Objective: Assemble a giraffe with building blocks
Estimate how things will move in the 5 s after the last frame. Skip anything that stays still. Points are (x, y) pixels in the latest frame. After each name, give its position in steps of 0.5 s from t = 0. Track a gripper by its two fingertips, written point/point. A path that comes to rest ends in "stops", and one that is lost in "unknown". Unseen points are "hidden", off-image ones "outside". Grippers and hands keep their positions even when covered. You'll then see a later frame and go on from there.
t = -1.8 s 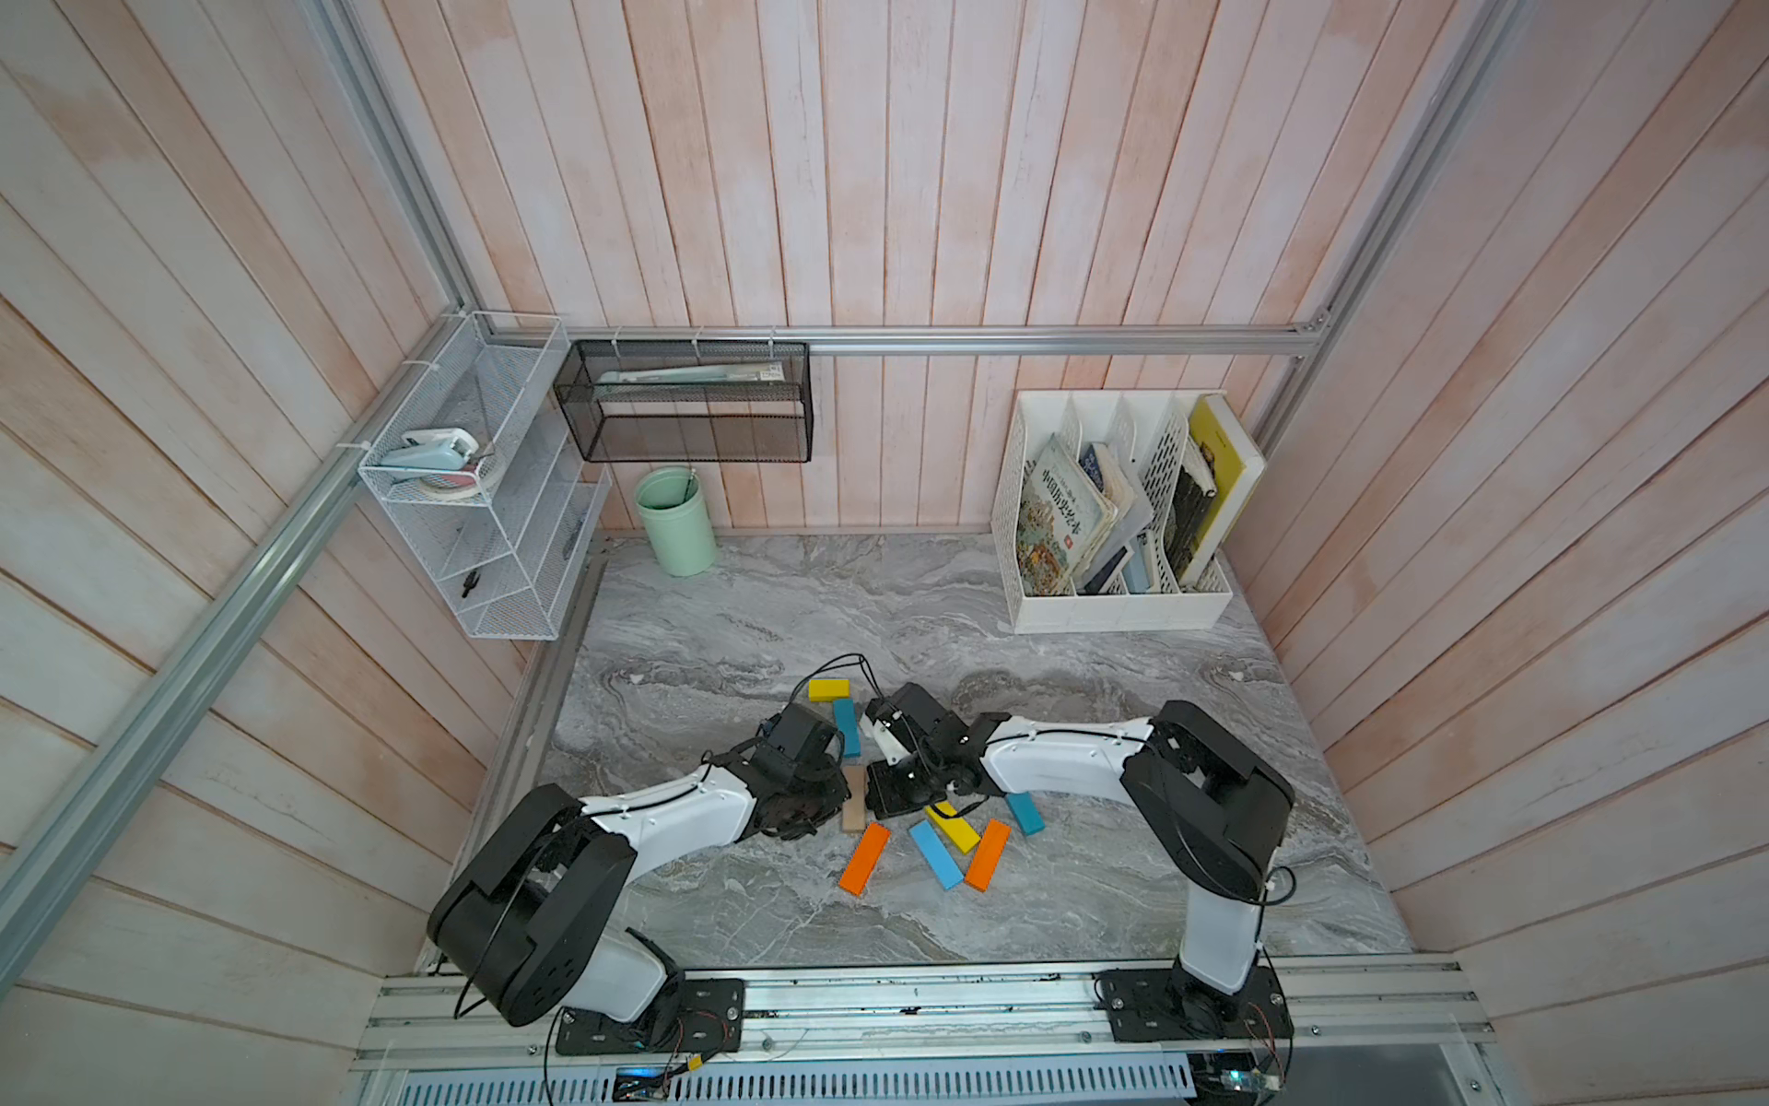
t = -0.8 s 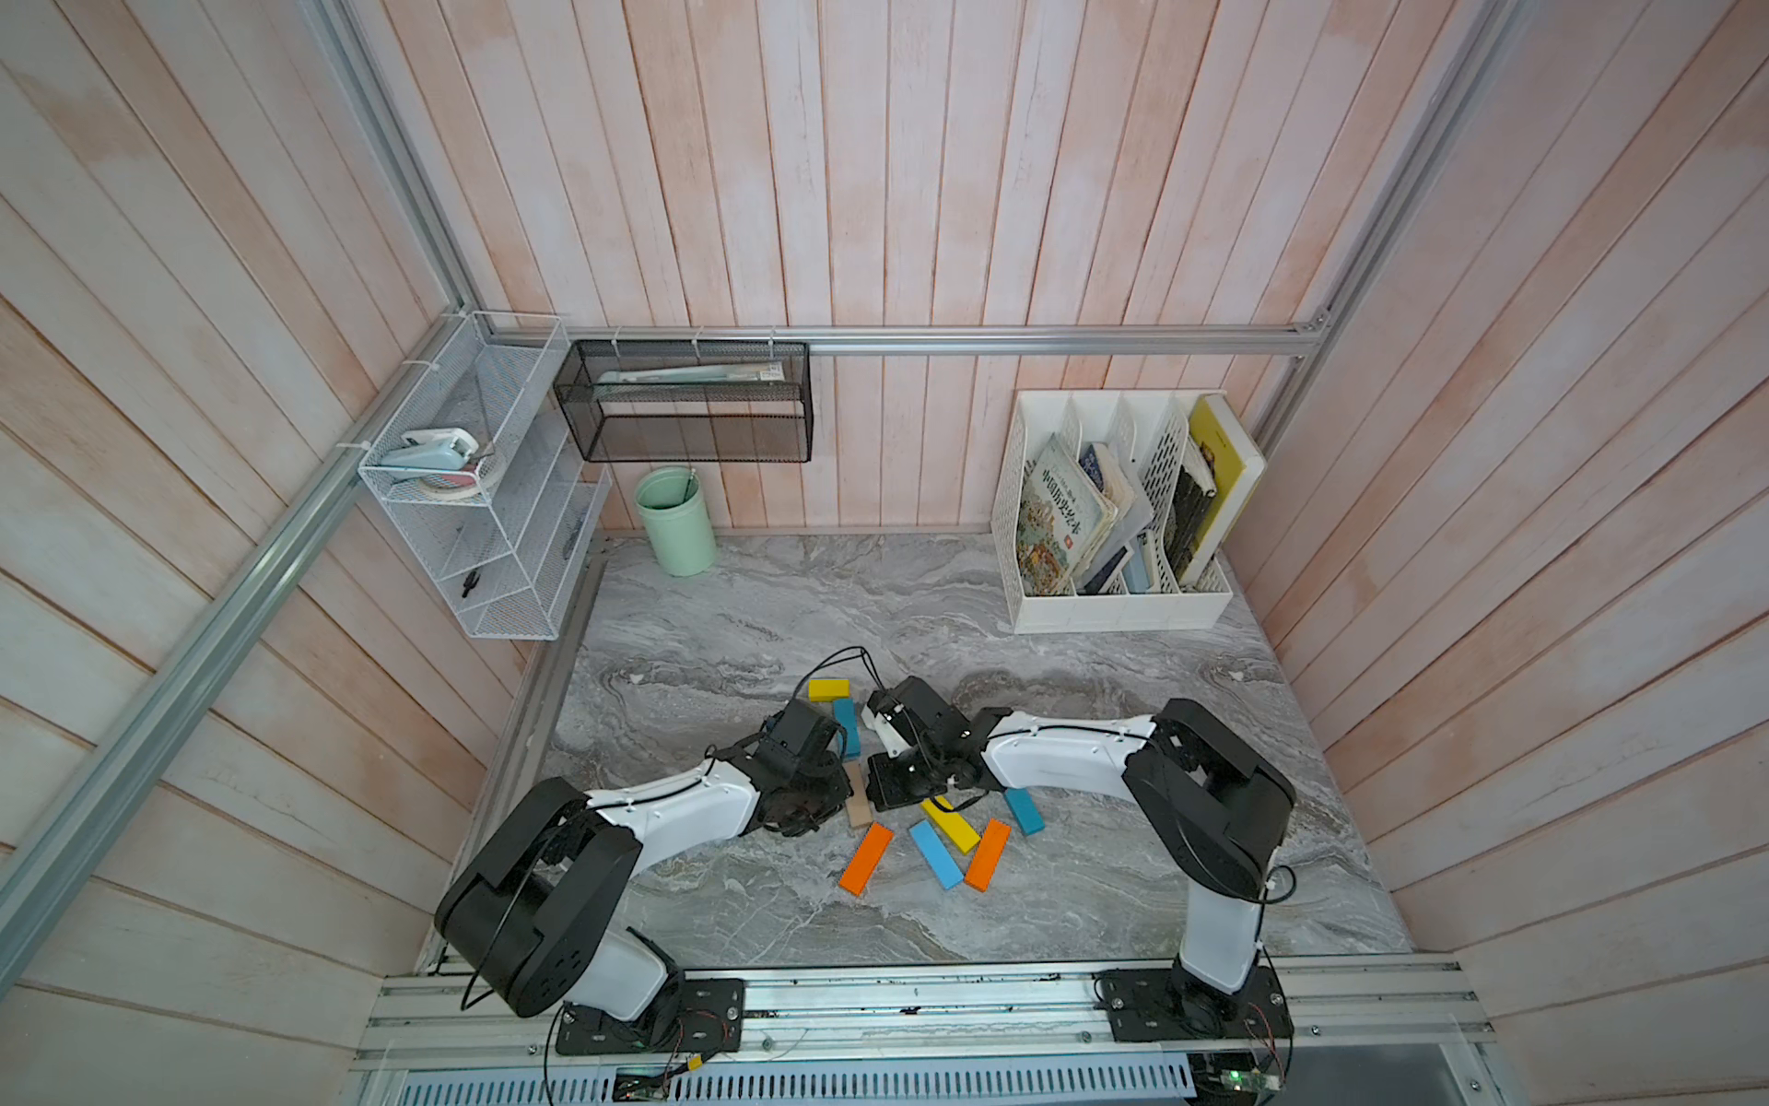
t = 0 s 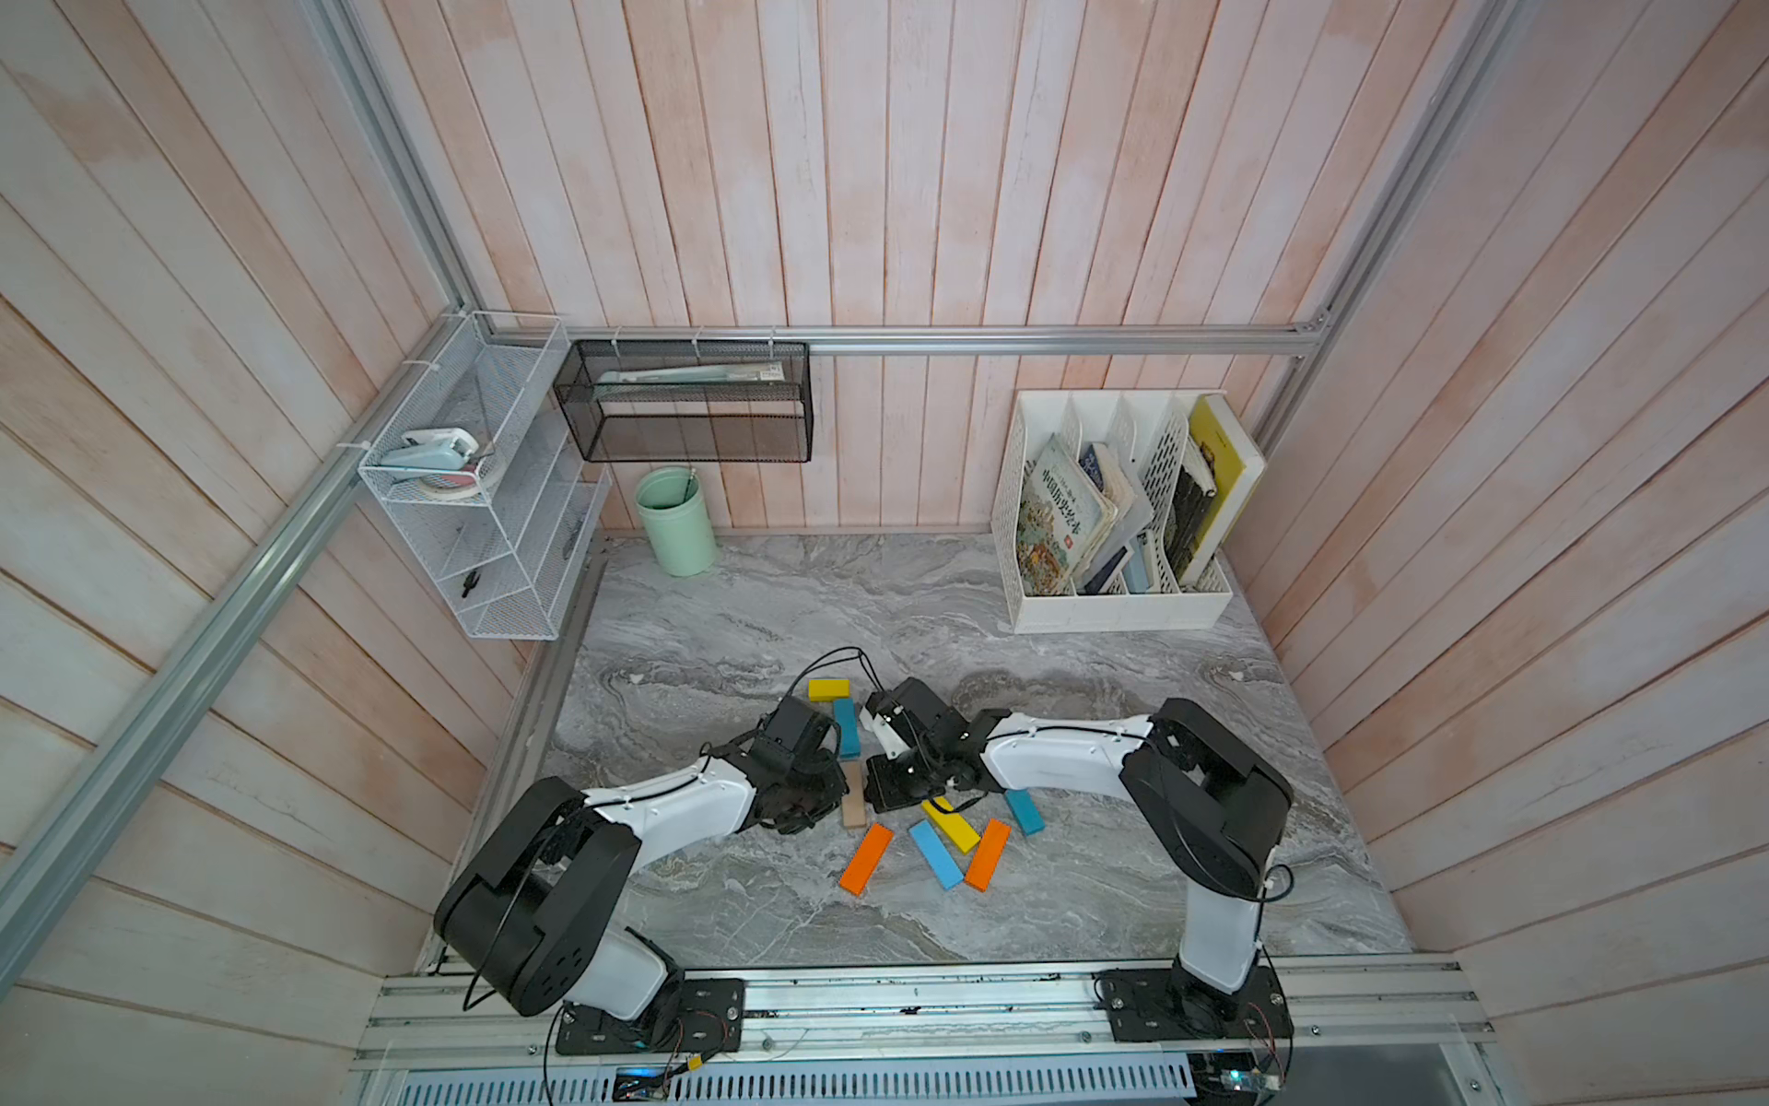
robot's right gripper: (865, 797)/(866, 797) (865, 797)/(866, 797) (867, 793)/(868, 793) (868, 791)/(868, 791) (867, 788)/(867, 788) (866, 788)/(867, 788) (866, 788)/(866, 788) (866, 788)/(867, 788) (866, 788)/(867, 788) (867, 787)/(867, 787) (899, 760)/(900, 760)

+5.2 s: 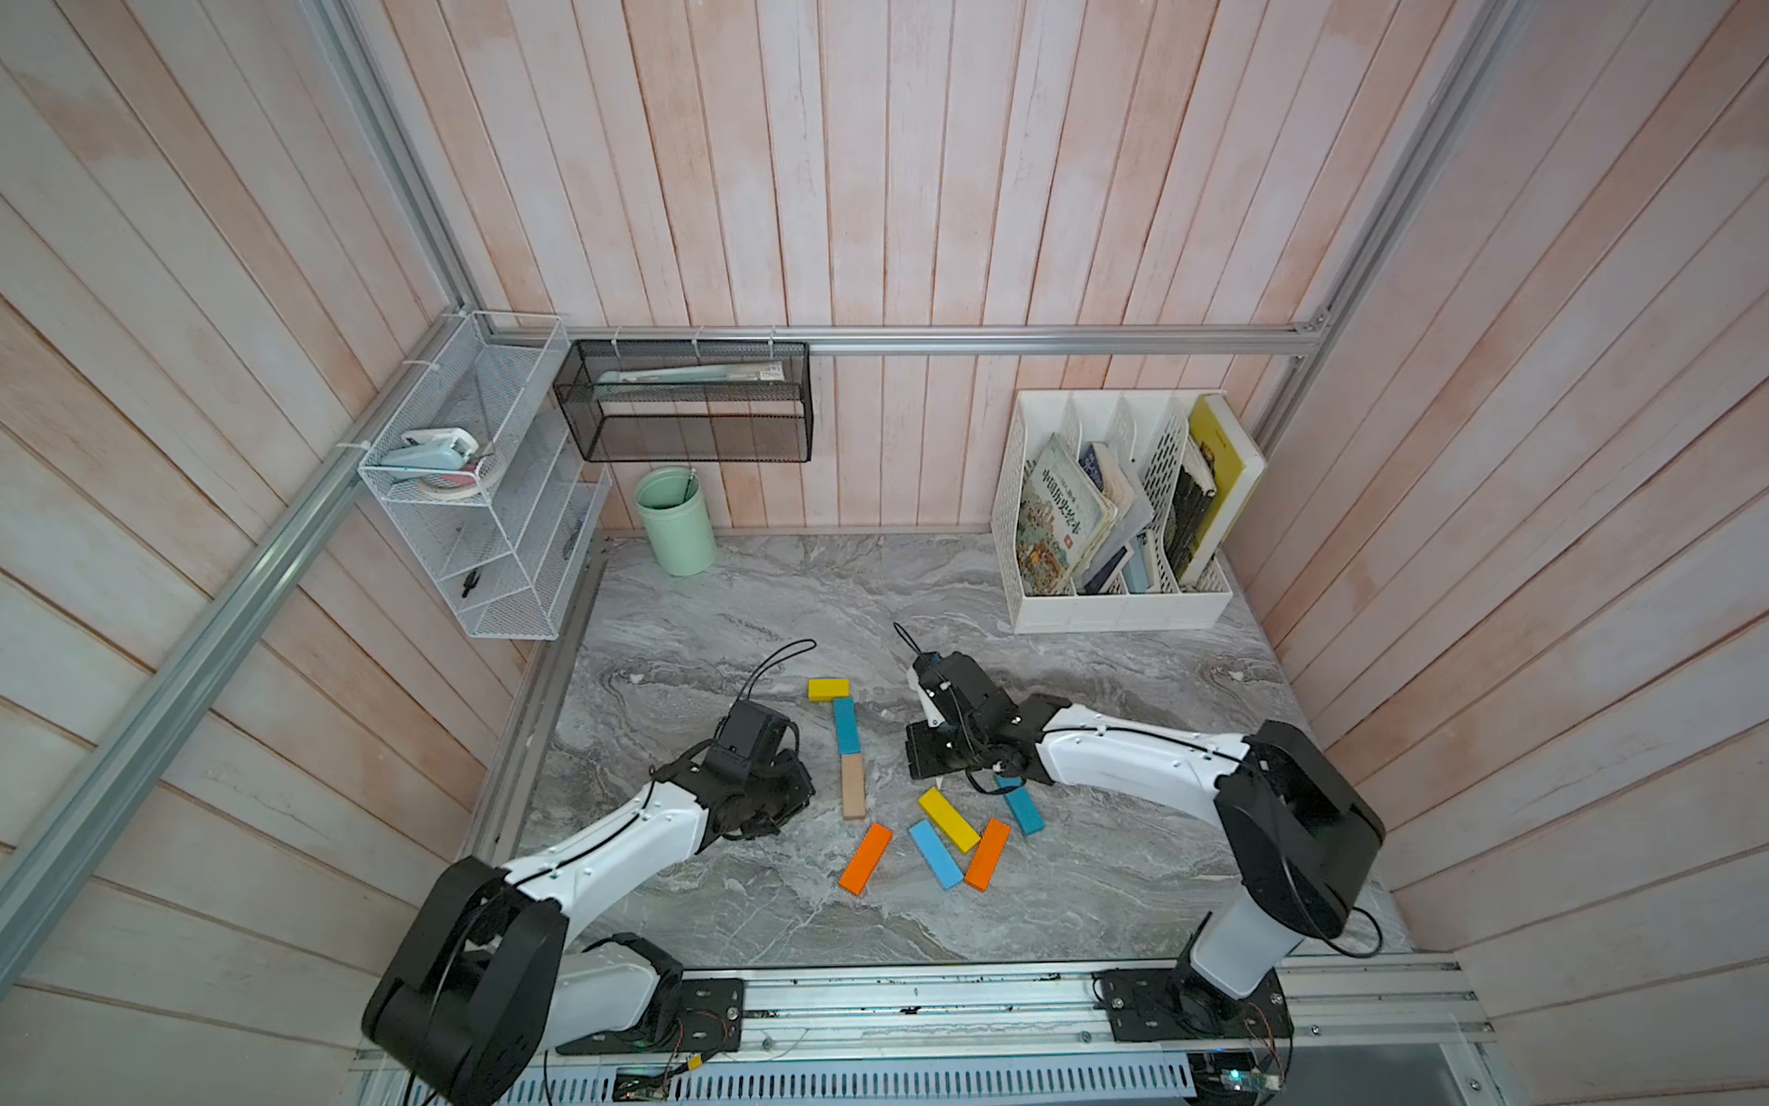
robot's left gripper: (802, 798)/(809, 792) (806, 860)/(807, 859) (820, 870)/(821, 870) (837, 878)/(838, 878) (817, 849)/(818, 849) (790, 701)/(832, 674) (773, 680)/(810, 657) (798, 688)/(811, 677) stops
robot's right gripper: (907, 752)/(908, 752) (913, 840)/(913, 840) (895, 864)/(895, 863) (895, 850)/(896, 850) (889, 796)/(896, 795) (889, 722)/(915, 717) (891, 686)/(909, 684) (856, 685)/(871, 685) (845, 692)/(857, 694) stops

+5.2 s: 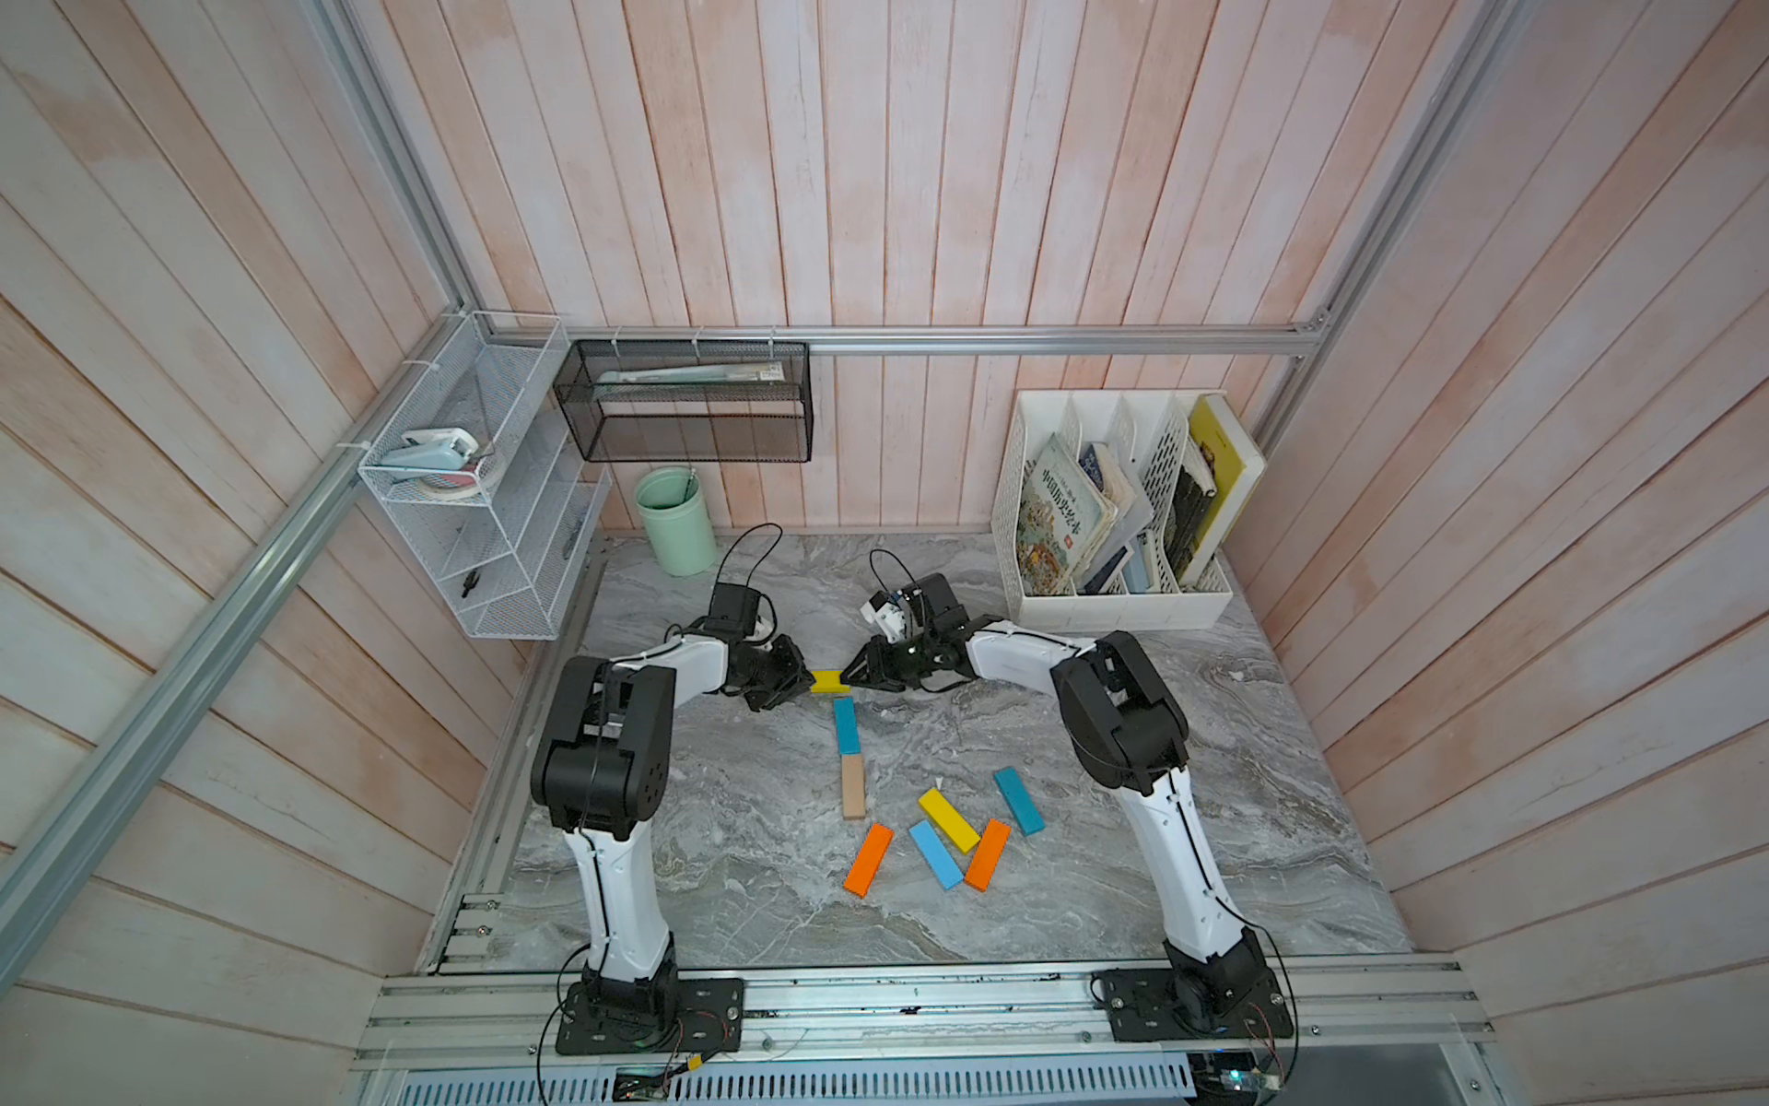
short yellow block: (829, 683) (831, 659) (834, 641) (835, 636) (821, 653) (804, 675) (816, 659) stops
robot's left gripper: (809, 685)/(814, 680) (815, 663)/(820, 657) (818, 643)/(823, 637) (817, 640)/(823, 634) (802, 682)/(811, 674) (792, 703)/(800, 694) (793, 672)/(801, 664) (796, 652)/(804, 643) (799, 648)/(807, 639) (795, 704)/(796, 704) (831, 732)/(832, 731)
robot's right gripper: (839, 681)/(848, 684) (842, 658)/(851, 661) (844, 639)/(852, 643) (846, 639)/(855, 643) (875, 671)/(884, 675) (867, 713)/(877, 716) (867, 704)/(877, 706) (876, 696)/(886, 699) (880, 699)/(889, 702) (874, 717)/(877, 718) (853, 723)/(864, 726)

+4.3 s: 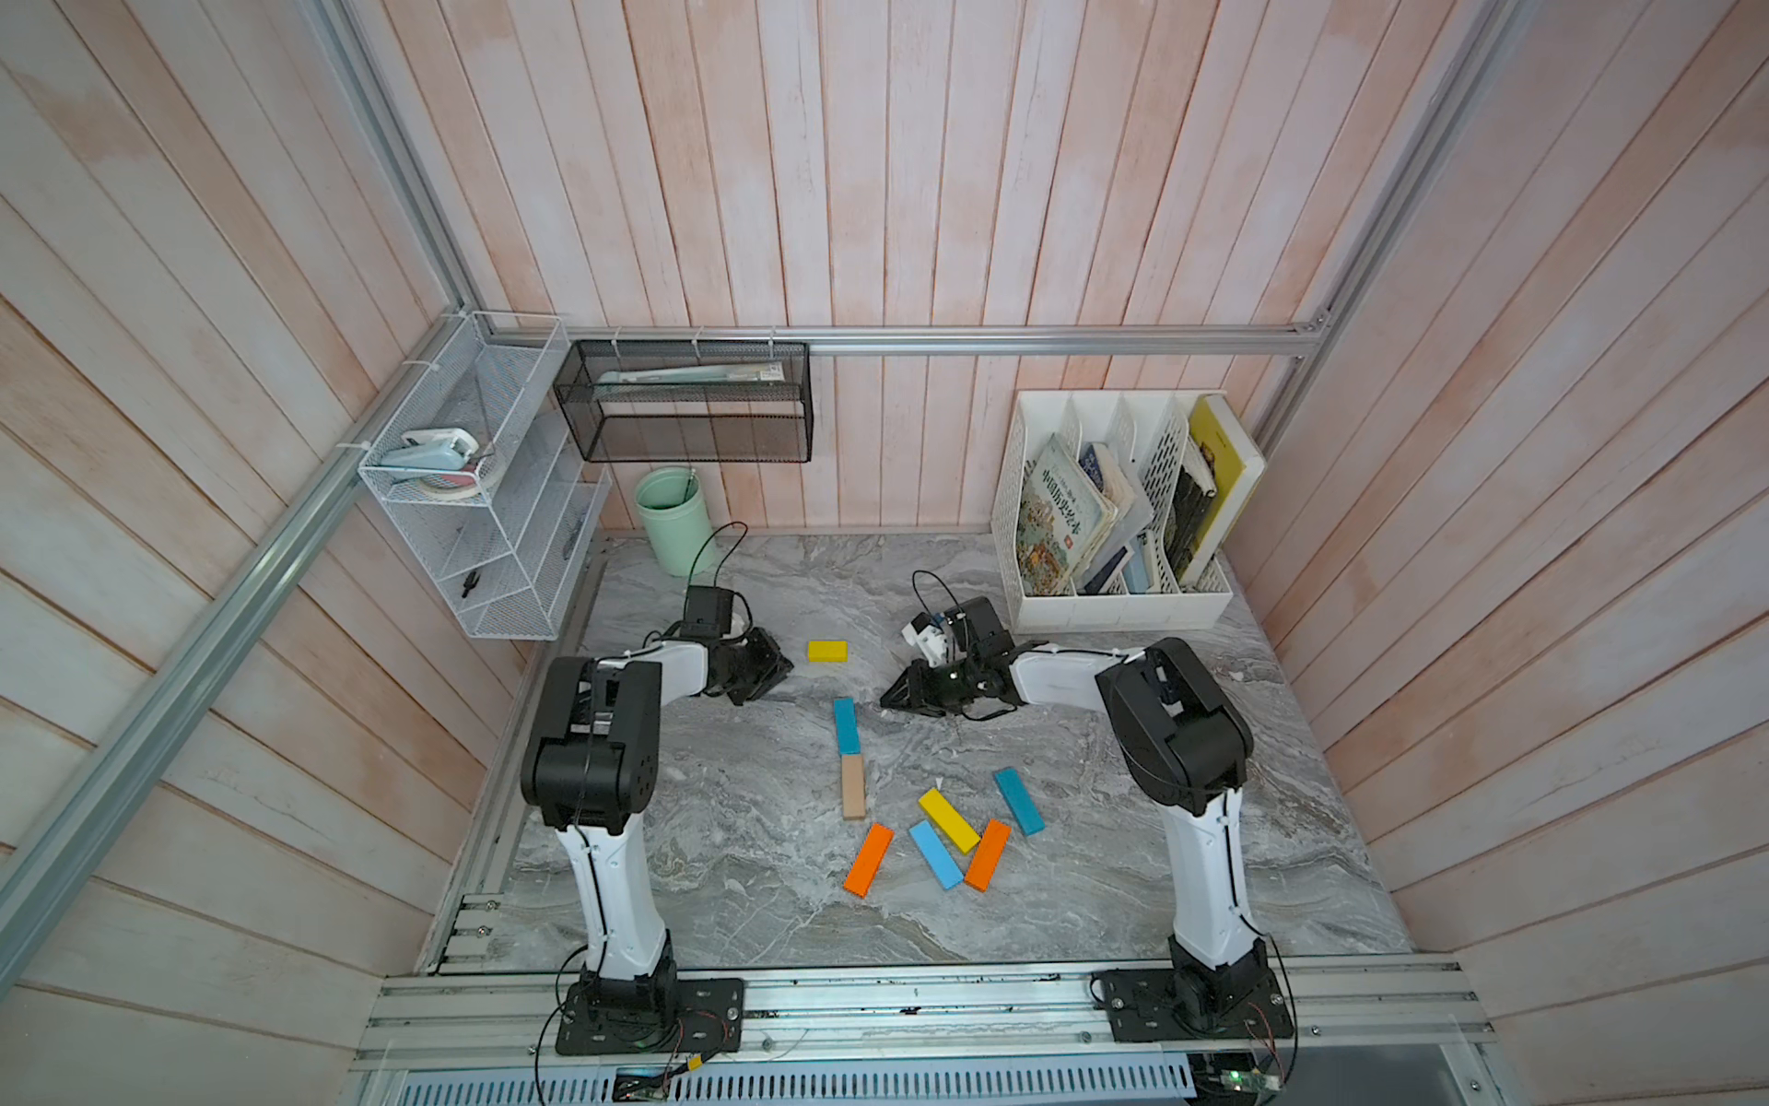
robot's left gripper: (786, 674)/(792, 666) (824, 729)/(825, 728) (832, 732)/(839, 724) (832, 732)/(838, 726) (832, 732)/(839, 723) (835, 718)/(838, 715) (830, 693)/(832, 692) stops
robot's right gripper: (880, 704)/(887, 706) (857, 724)/(865, 726) (854, 724)/(862, 726) (852, 721)/(858, 723) (851, 721)/(857, 722) (847, 719)/(854, 721) (840, 712)/(846, 715) (842, 709)/(848, 711) (843, 704)/(850, 706) (846, 690)/(852, 692) (842, 684)/(848, 687)

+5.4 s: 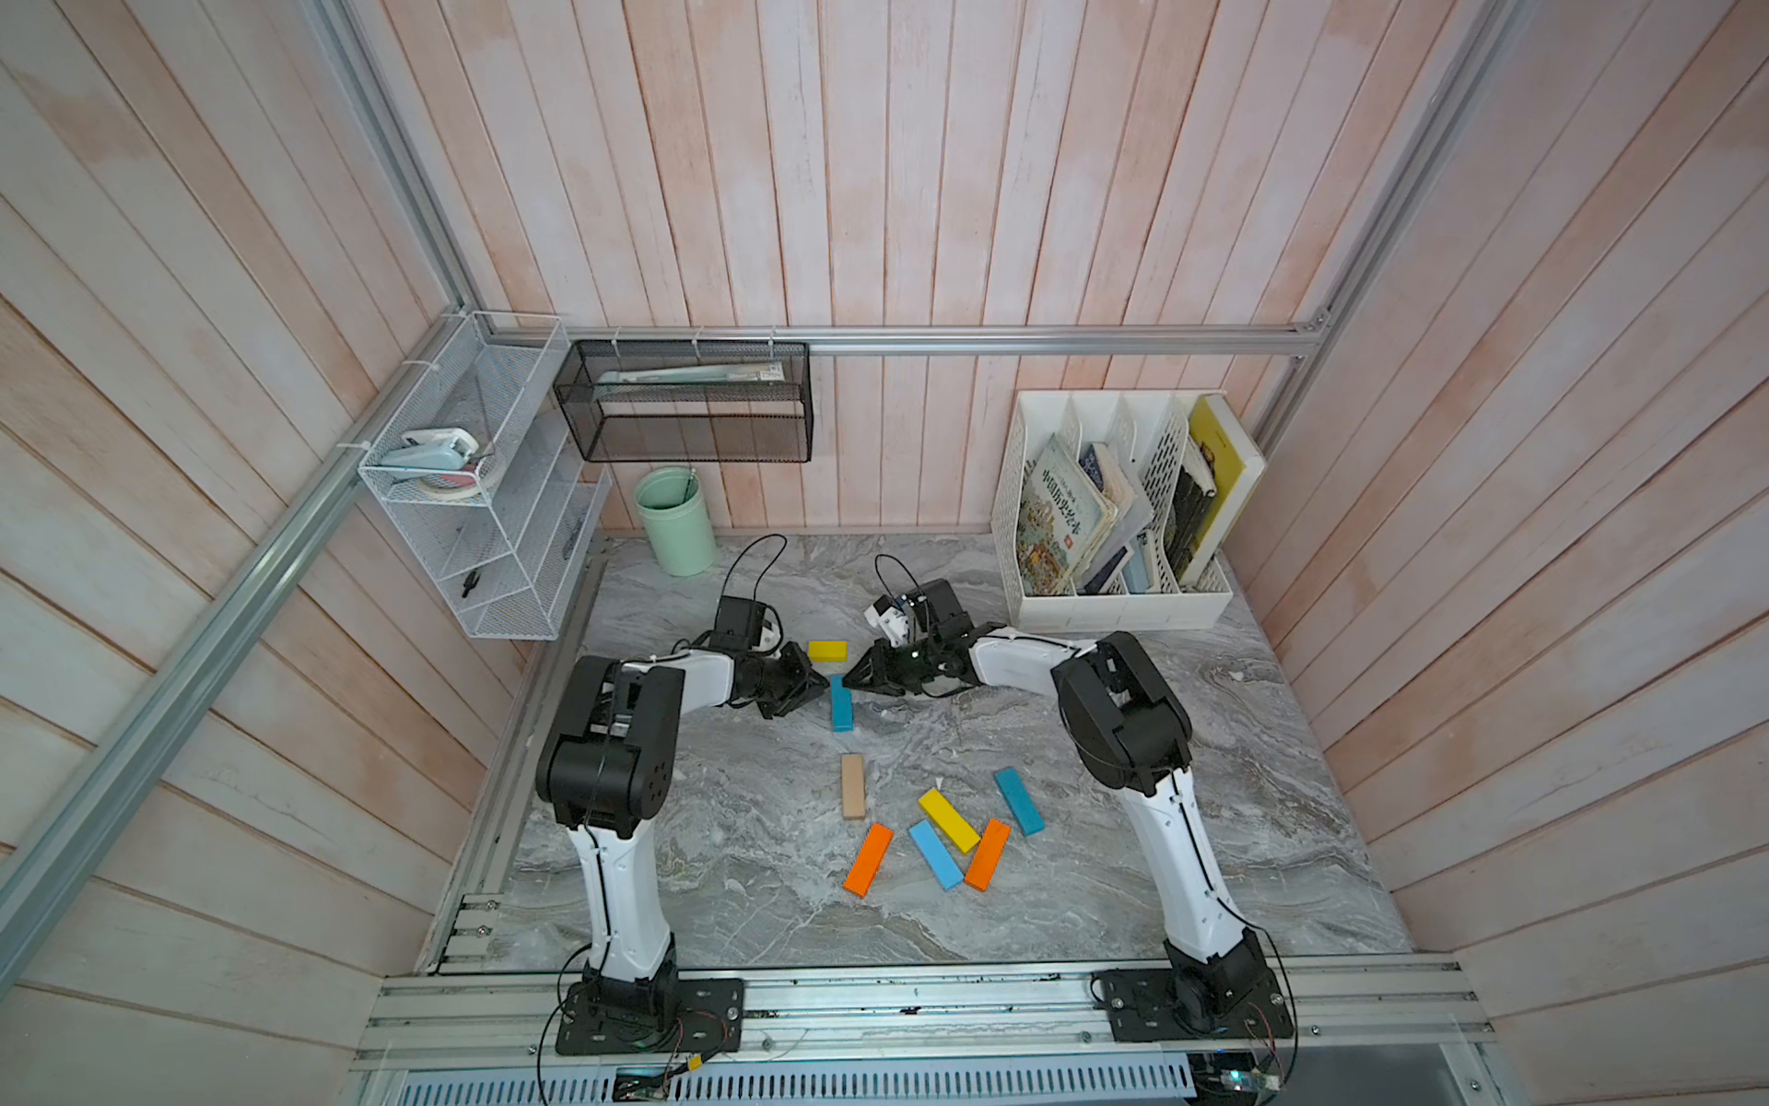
robot's left gripper: (823, 689)/(828, 683) (827, 681)/(831, 676) (825, 674)/(830, 669) (822, 671)/(826, 666) (818, 668)/(827, 658) (814, 675)/(823, 664) (804, 735)/(814, 724) (812, 792)/(822, 782) (830, 790)/(840, 781) (838, 800)/(848, 791) (838, 804)/(845, 797)
robot's right gripper: (842, 684)/(848, 686) (844, 677)/(850, 679) (842, 672)/(848, 675) (838, 669)/(844, 672) (837, 668)/(845, 671) (844, 672)/(852, 676) (865, 710)/(874, 712) (863, 774)/(872, 776) (848, 778)/(857, 779) (851, 798)/(859, 799) (849, 799)/(857, 800)

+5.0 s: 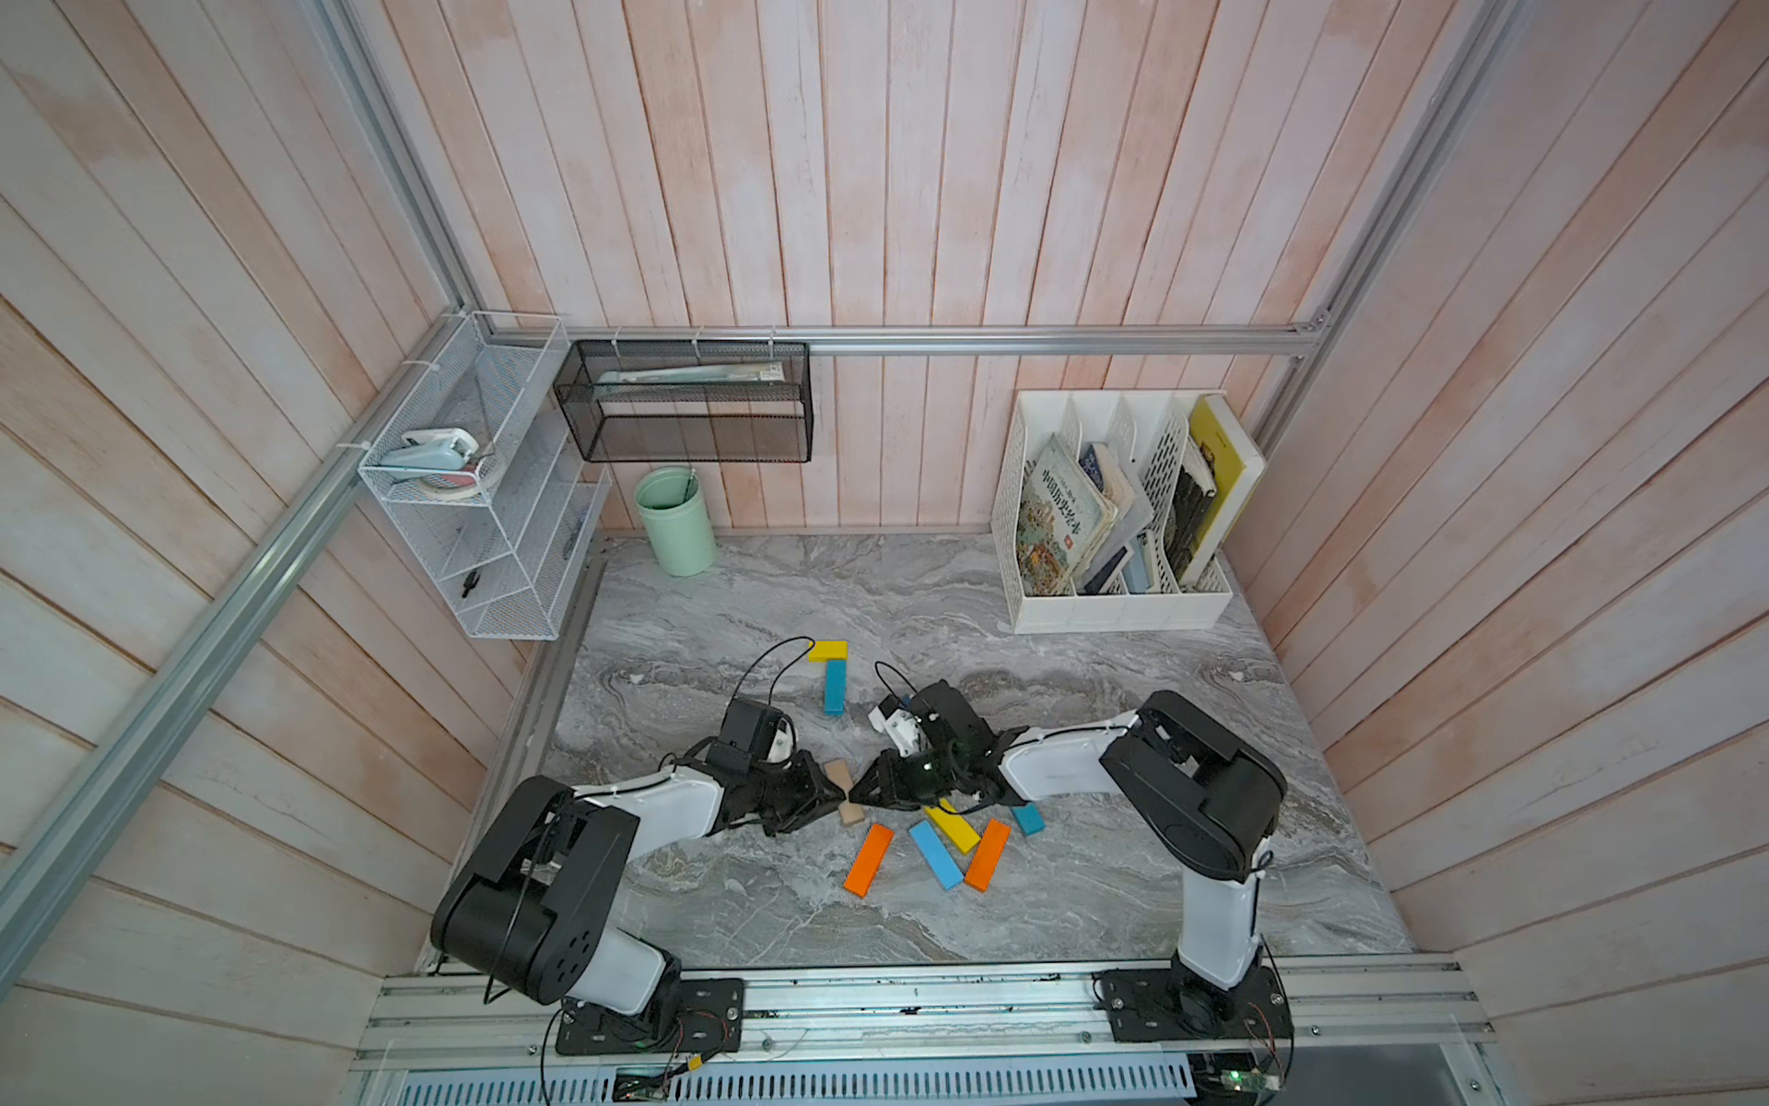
natural wood block: (846, 791) (836, 761) (831, 749) stops
robot's left gripper: (838, 804)/(845, 797) (828, 768)/(835, 762) (822, 759)/(833, 749) (821, 757)/(833, 748) (821, 755)/(832, 745) (823, 744)/(834, 735) (820, 748)/(830, 739) (803, 741)/(804, 740) stops
robot's right gripper: (849, 799)/(857, 800) (835, 763)/(843, 765) (831, 760)/(839, 762) (831, 760)/(839, 762) (831, 760)/(839, 762) (829, 770)/(836, 772) (830, 770)/(838, 771) (861, 754)/(861, 754) (862, 748)/(862, 748) (855, 739)/(855, 739) (853, 737)/(853, 737)

